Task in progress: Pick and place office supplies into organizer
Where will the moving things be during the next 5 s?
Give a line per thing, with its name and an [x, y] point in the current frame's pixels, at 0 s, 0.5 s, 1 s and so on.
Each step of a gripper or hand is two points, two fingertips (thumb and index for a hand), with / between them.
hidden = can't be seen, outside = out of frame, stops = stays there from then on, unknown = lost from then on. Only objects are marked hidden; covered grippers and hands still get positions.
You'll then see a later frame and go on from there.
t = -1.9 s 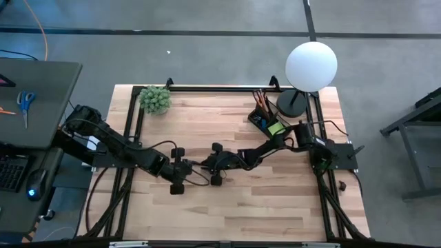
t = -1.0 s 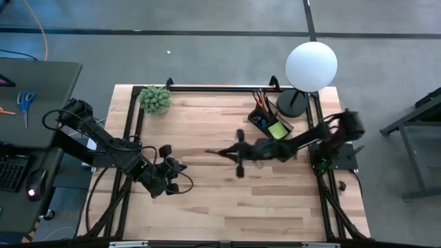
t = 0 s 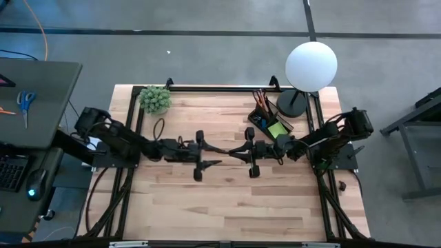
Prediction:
dark pen: [225, 152] [226, 153] [226, 153] [228, 151] [229, 155] [226, 164] [225, 169] [228, 170] [229, 169] [229, 169] [207, 147]
robot's left gripper: [222, 151]/[221, 161] [226, 152]/[226, 158] [226, 152]/[226, 153] [226, 150]/[226, 151] [237, 155]/[237, 155] [238, 157]/[238, 157] [238, 159]/[238, 159] [237, 158]/[237, 160] [237, 158]/[237, 160] [235, 162]/[235, 165] [233, 170]/[232, 174]
robot's right gripper: [230, 154]/[230, 153] [229, 154]/[229, 153] [228, 154]/[228, 153] [228, 154]/[228, 152] [223, 156]/[223, 155] [222, 157]/[222, 157] [223, 157]/[223, 157] [225, 165]/[225, 163] [226, 168]/[223, 159] [227, 168]/[223, 159] [224, 162]/[222, 153]

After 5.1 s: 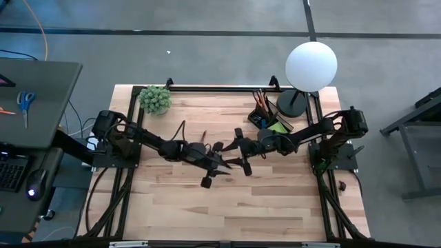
dark pen: [201, 141] [174, 111] [173, 108] [173, 108] [172, 108] [173, 108] [172, 109] [179, 110] [188, 112] [200, 120] [215, 133]
robot's left gripper: [232, 170]/[230, 174] [225, 158]/[224, 163] [197, 118]/[198, 120] [183, 100]/[187, 102] [178, 99]/[181, 101] [175, 97]/[178, 100] [174, 100]/[177, 102] [177, 101]/[178, 102] [185, 102]/[185, 102] [215, 110]/[215, 110] [232, 132]/[232, 132]
robot's right gripper: [223, 161]/[221, 151] [224, 158]/[223, 148] [223, 155]/[223, 145] [223, 158]/[223, 149] [223, 158]/[223, 149] [224, 159]/[224, 149] [224, 159]/[224, 150] [224, 159]/[224, 150] [224, 159]/[224, 150] [230, 152]/[232, 144] [234, 145]/[237, 136]

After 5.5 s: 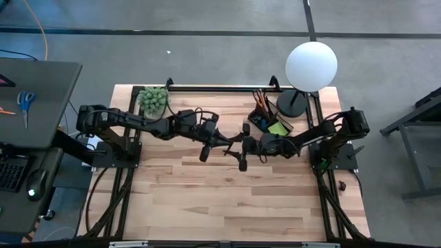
dark pen: [229, 146] [229, 146] [231, 145] hidden hidden hidden hidden [271, 118] stops
robot's left gripper: [231, 143]/[231, 143] [230, 145]/[230, 145] [227, 137]/[226, 145] [212, 130]/[212, 143] [215, 143]/[215, 153] [216, 146]/[216, 154] [215, 147]/[215, 155] [211, 151]/[211, 156] [194, 145]/[194, 146] [184, 150]/[184, 150] [179, 147]/[179, 147]
robot's right gripper: [223, 150]/[224, 141] [224, 148]/[224, 147] [226, 143]/[226, 142] [254, 109]/[255, 109] [266, 100]/[266, 99] [267, 102]/[271, 98] [267, 106]/[271, 102] [255, 118]/[257, 114] [260, 130]/[261, 127] [273, 133]/[273, 131] [276, 135]/[276, 133]

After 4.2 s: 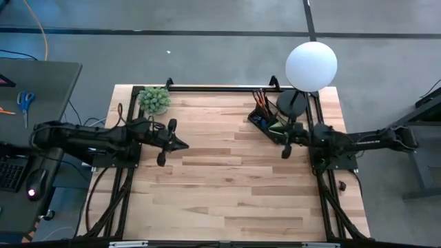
robot's left gripper: [189, 148]/[189, 148] [181, 150]/[181, 150] [177, 147]/[177, 147] [175, 149]/[175, 149] [174, 154]/[174, 154] [176, 146]/[176, 146] stops
robot's right gripper: [267, 131]/[267, 129] [275, 136]/[275, 134] [277, 134]/[277, 133] [277, 139]/[277, 139] stops

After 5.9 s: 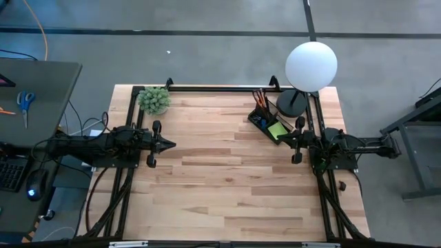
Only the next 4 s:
human hand: outside outside outside outside [17, 199]/[30, 183] [18, 195]/[30, 179] [19, 190]/[31, 176] stops

